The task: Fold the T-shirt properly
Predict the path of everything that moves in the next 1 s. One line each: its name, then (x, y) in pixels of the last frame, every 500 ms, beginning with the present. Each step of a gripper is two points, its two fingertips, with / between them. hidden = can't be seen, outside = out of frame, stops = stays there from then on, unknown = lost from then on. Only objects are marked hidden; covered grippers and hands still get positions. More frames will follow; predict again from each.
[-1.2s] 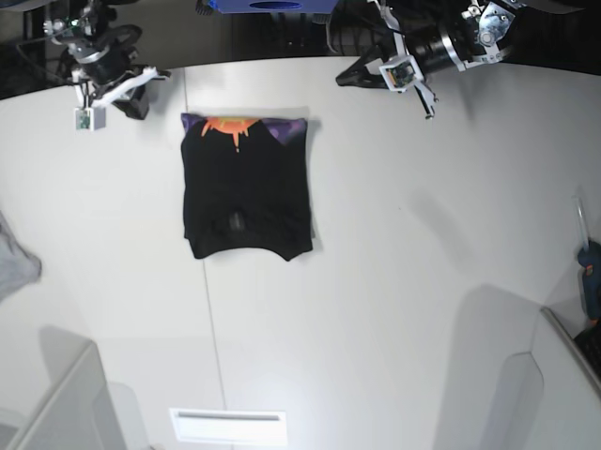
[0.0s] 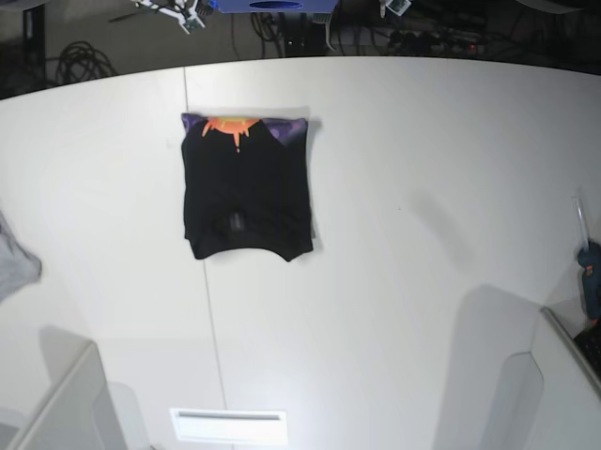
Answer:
robot's left gripper: outside outside (373, 16)/(373, 16)

